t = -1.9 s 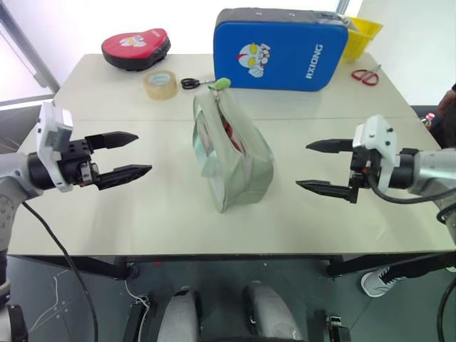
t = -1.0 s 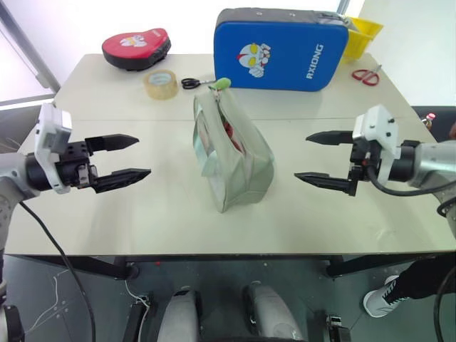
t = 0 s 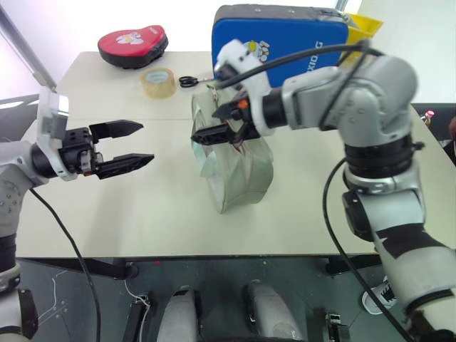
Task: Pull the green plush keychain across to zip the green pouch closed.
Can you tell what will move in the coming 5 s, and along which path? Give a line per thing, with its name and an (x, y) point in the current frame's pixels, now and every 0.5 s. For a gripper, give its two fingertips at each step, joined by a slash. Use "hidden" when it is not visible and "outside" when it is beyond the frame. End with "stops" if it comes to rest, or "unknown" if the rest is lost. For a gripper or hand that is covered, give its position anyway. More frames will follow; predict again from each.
green pouch: (231, 150) (227, 145) (220, 132) (229, 156) (234, 146) (231, 151) stops
green plush keychain: (219, 84) (197, 84) (164, 89) (161, 139) (171, 121) (167, 130) (167, 130) (167, 130) (169, 129) (168, 125) (195, 108)
left gripper: (144, 126)/(155, 156) (145, 131)/(156, 162) (143, 132)/(156, 163) (142, 138)/(154, 169) (142, 136)/(154, 167) (145, 136)/(156, 167) (146, 134)/(158, 166) (140, 121)/(156, 149) (152, 120)/(168, 138) (162, 127)/(167, 133) (191, 109)/(192, 112)
right gripper: (211, 115)/(190, 138) (209, 126)/(206, 131) (231, 110)/(227, 121) (235, 133)/(233, 141) (238, 124)/(237, 135) (239, 135)/(240, 155) (270, 137)/(270, 155) (284, 139)/(282, 149) stops

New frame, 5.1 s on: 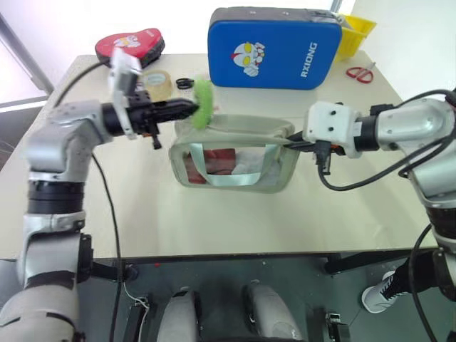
green plush keychain: (202, 103) (216, 124) (212, 115) (213, 121) (213, 117) (218, 116) (226, 113) (245, 109) (242, 107) (240, 105) (261, 112)
left gripper: (197, 105)/(199, 108) (195, 101)/(206, 128) (175, 121)/(181, 152) (175, 150)/(181, 156) (176, 145)/(182, 152) (179, 146)/(185, 152) stops
right gripper: (286, 138)/(283, 145) (284, 138)/(280, 145) (284, 138)/(280, 145) (284, 140)/(280, 147) (261, 107)/(262, 149) (215, 101)/(217, 124) (236, 107)/(235, 113) (296, 89)/(294, 94) (275, 95)/(273, 101) (255, 100)/(252, 109) (267, 110)/(264, 119)

